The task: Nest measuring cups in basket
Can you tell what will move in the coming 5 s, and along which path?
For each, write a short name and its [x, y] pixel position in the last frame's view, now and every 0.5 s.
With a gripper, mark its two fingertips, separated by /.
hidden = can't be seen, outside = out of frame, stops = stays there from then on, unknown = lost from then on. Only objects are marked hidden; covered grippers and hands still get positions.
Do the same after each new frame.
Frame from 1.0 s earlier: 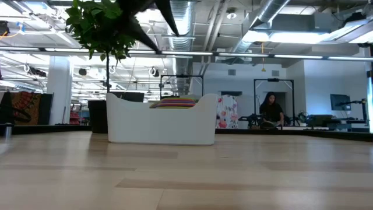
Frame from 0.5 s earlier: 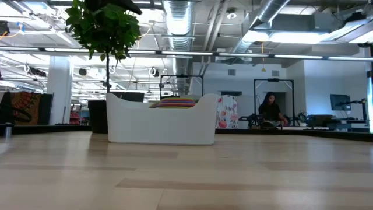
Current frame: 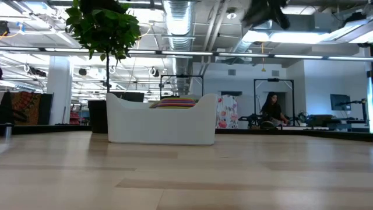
robot's left gripper: [127, 9]/outside outside [115, 11]/[115, 11] [110, 26]/[110, 26] [101, 36]/[101, 36] [89, 23]/[89, 23] [82, 43]/[82, 43] [85, 35]/[85, 35] [70, 37]/[70, 37] [83, 49]/[83, 49] [83, 49]/[83, 49]
robot's right gripper: [241, 21]/[244, 26] outside outside outside [303, 28]/[303, 28] [299, 29]/[298, 29] [295, 43]/[294, 44] [296, 47]/[296, 48] [299, 54]/[298, 54] stops

